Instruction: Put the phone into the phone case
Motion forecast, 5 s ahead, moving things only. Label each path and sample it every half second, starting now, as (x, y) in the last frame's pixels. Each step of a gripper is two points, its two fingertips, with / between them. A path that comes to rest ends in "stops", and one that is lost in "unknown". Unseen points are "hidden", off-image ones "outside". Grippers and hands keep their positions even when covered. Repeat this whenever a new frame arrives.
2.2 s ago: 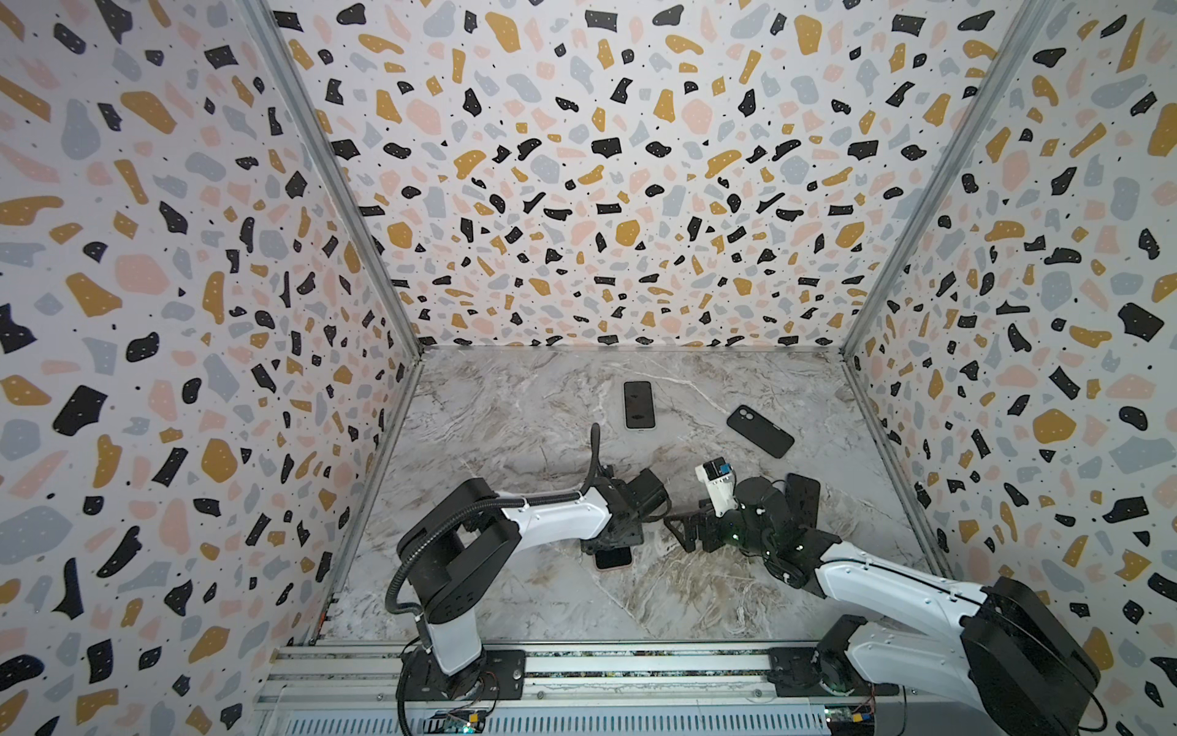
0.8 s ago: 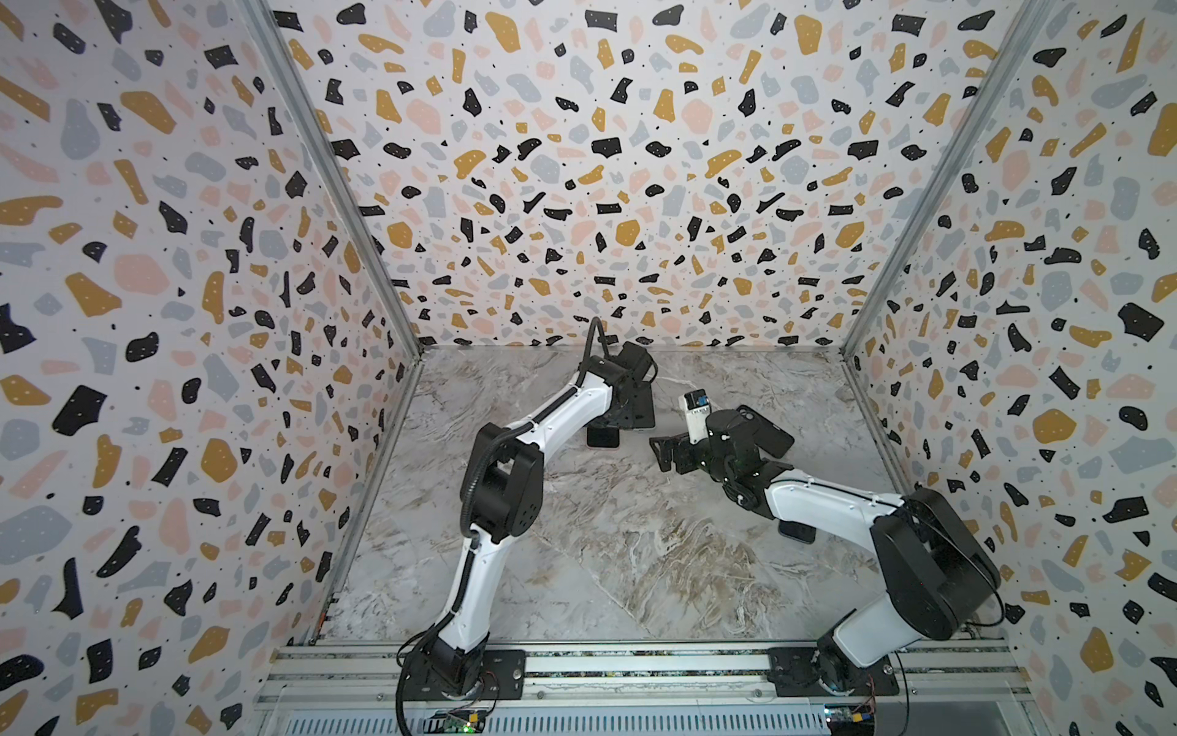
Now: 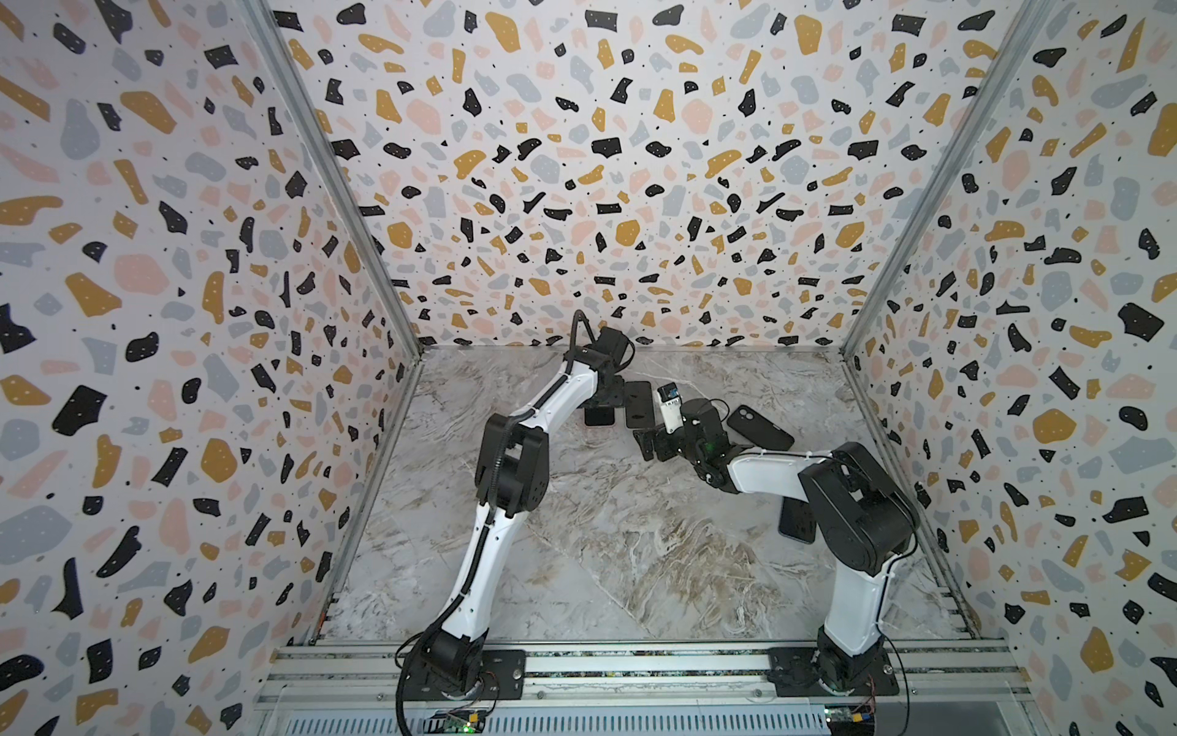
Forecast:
robot's left gripper: (588, 399)/(615, 398) (589, 405)/(616, 405) (589, 401)/(616, 400) (588, 406)/(616, 405) (585, 405)/(619, 404) (580, 394)/(616, 392) (587, 426)/(629, 424) (607, 463)/(649, 464) (621, 466)/(661, 469) stops
robot's right gripper: (635, 430)/(669, 416) (631, 433)/(663, 420) (628, 440)/(659, 427) (629, 438)/(659, 426) (629, 439)/(659, 427) (633, 441)/(664, 429) (717, 398)/(749, 397) (757, 408)/(781, 411) (765, 412)/(784, 414) (765, 409)/(773, 410) (756, 411)/(757, 412)

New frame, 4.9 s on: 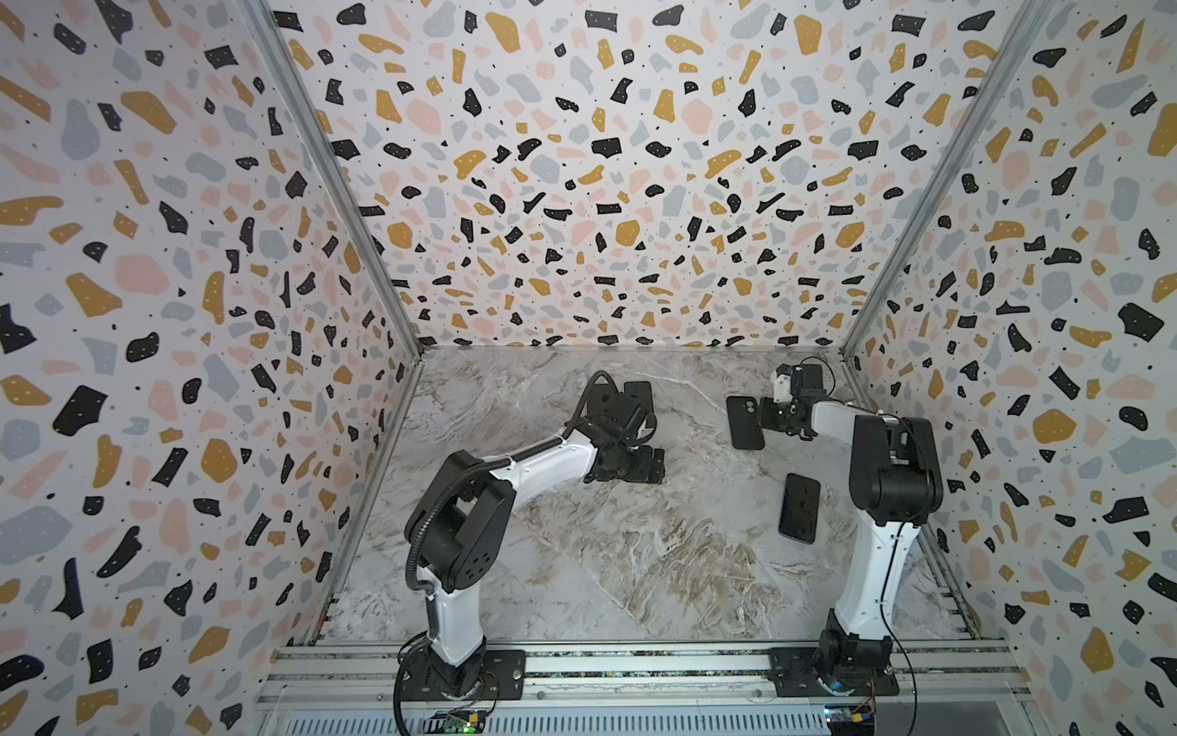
black phone case: (745, 421) (725, 449) (703, 528) (691, 575) (686, 581) stops
robot's left gripper: (626, 471)/(664, 474) (619, 472)/(659, 474) (603, 497)/(642, 499) (602, 514)/(641, 516) (606, 515)/(644, 516) (608, 516)/(647, 518) (636, 533)/(674, 544) (636, 534)/(673, 544) (635, 534)/(674, 544) (632, 520)/(674, 533) (634, 523)/(675, 537)
robot's right gripper: (759, 410)/(760, 411) (742, 434)/(743, 434) (716, 514)/(716, 514) (704, 560)/(706, 561) (693, 572)/(700, 574) (715, 521)/(732, 525) (711, 519)/(734, 523) (681, 554)/(699, 556) (682, 545)/(702, 547) (777, 470)/(808, 484) (787, 486)/(827, 502)

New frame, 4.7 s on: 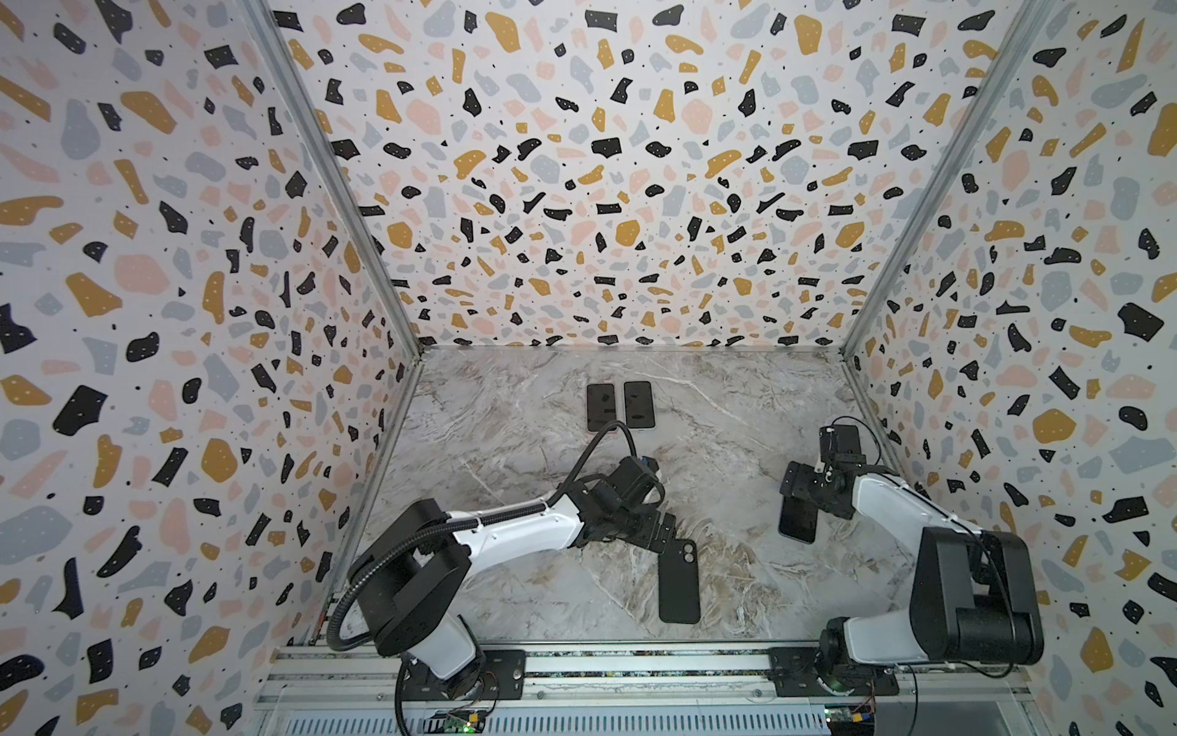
black phone: (798, 506) (796, 506) (793, 506) (768, 509) (746, 513) (736, 515) (732, 515) (730, 515) (728, 517) (726, 499) (730, 486)
robot's left gripper: (633, 521)/(674, 535) (635, 523)/(676, 537) (633, 520)/(674, 534) (637, 517)/(677, 526) (679, 486)/(710, 484) (701, 486)/(722, 482) (716, 489)/(725, 488) (720, 488)/(723, 487) (719, 488)/(721, 487) (711, 474)/(712, 473) (709, 460)/(709, 459)
robot's right gripper: (788, 478)/(827, 494) (783, 486)/(822, 501) (778, 487)/(809, 498) (751, 492)/(780, 500) (722, 498)/(749, 502) (716, 500)/(741, 503) (713, 500)/(738, 502) (712, 499)/(737, 502) (713, 495)/(743, 497) (732, 493)/(758, 504) (746, 510)/(751, 531)

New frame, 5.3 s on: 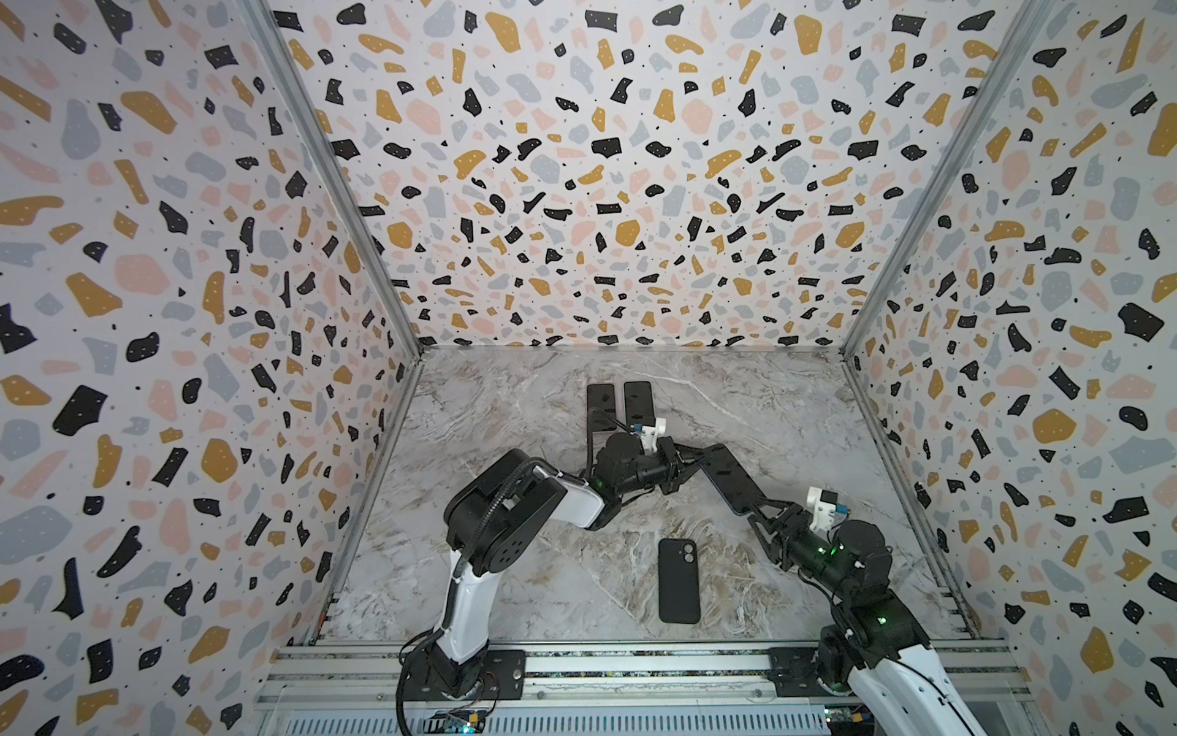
black phone case: (679, 580) (679, 580) (679, 580) (679, 580) (679, 580) (679, 580) (679, 580) (663, 561) (648, 543) (634, 532) (627, 534)
black phone: (732, 478) (734, 480) (736, 482) (739, 500) (742, 498) (745, 496) (748, 493) (732, 499) (716, 504) (694, 514) (668, 530)
robot's left gripper: (709, 458)/(709, 457) (712, 459)/(712, 458) (710, 465)/(713, 457) (675, 467)/(697, 468) (655, 524)/(675, 543) (666, 527)/(682, 546) (667, 534)/(675, 544) (666, 537)/(669, 539) (627, 524)/(627, 524) (590, 528)/(592, 528) (586, 525)/(596, 525)
robot's right gripper: (749, 501)/(749, 518) (750, 496)/(749, 502) (752, 497)/(752, 499) (753, 510)/(754, 512) (764, 502)/(764, 504) (762, 502)/(763, 504) (762, 501)/(762, 504) (761, 502)/(762, 504) (754, 504)/(754, 506) (714, 515)/(715, 516) (687, 531)/(688, 532)

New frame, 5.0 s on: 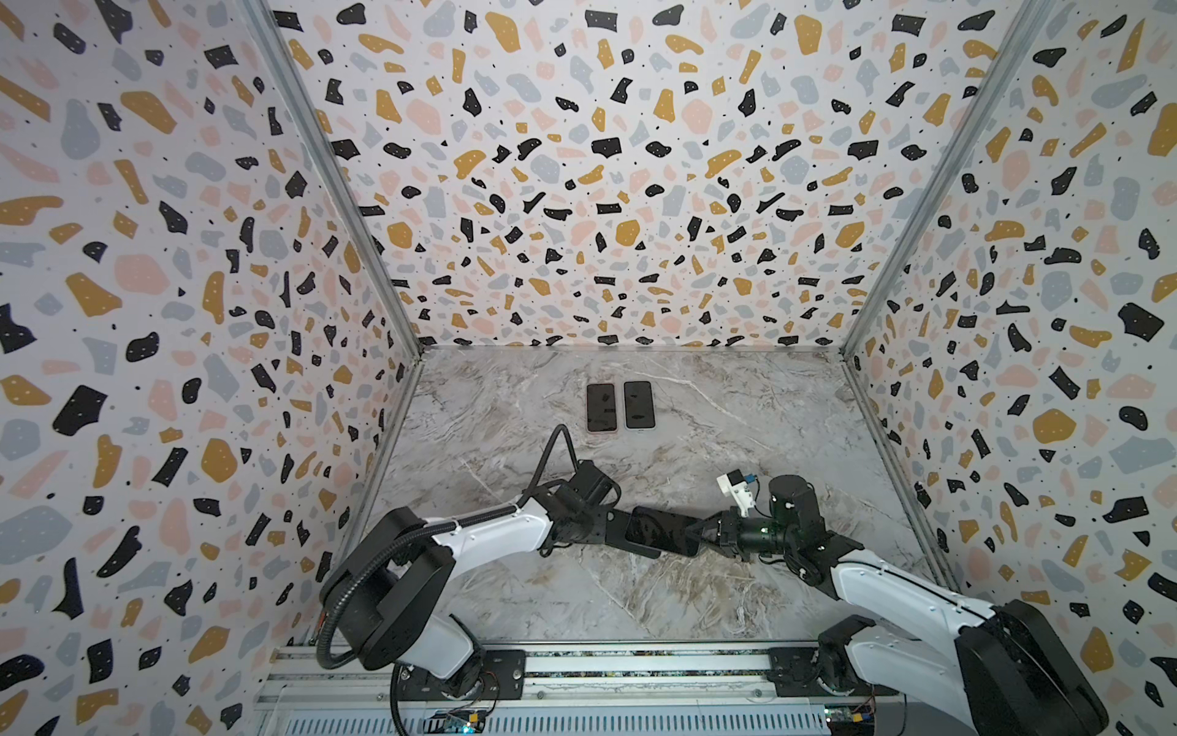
black phone: (668, 530) (657, 529) (648, 526) (642, 526) (638, 528) (634, 527) (630, 526) (627, 526) stops
robot's right gripper: (687, 531)/(688, 532) (678, 531)/(679, 533) (668, 527)/(669, 528) (664, 527)/(665, 528) (660, 528)/(661, 529) (655, 525)/(656, 527) (651, 525)/(653, 526) (648, 525)/(649, 527) stops

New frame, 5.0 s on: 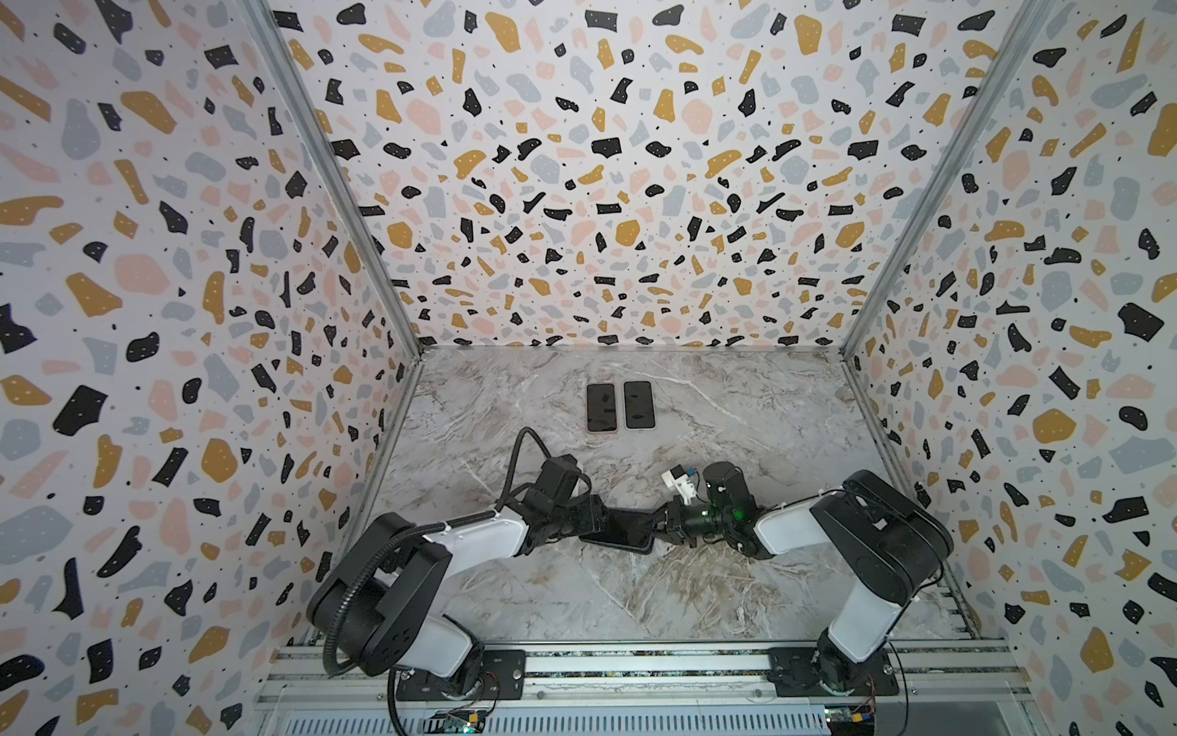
robot's left gripper: (586, 519)/(609, 514) (584, 517)/(607, 512) (586, 518)/(609, 514) (591, 520)/(613, 516) (592, 521)/(615, 517) (582, 527)/(608, 523) (595, 558)/(620, 555) (601, 549)/(623, 546) (601, 538)/(622, 536) (606, 532)/(626, 530) (610, 530)/(629, 528)
robot's right gripper: (639, 527)/(640, 528) (637, 527)/(638, 528) (636, 535)/(642, 540) (638, 534)/(649, 541) (646, 535)/(660, 542) (654, 528)/(671, 527) (650, 530)/(673, 522) (645, 532)/(662, 524) (643, 544)/(654, 538) (637, 567)/(651, 555) (632, 573)/(648, 556)

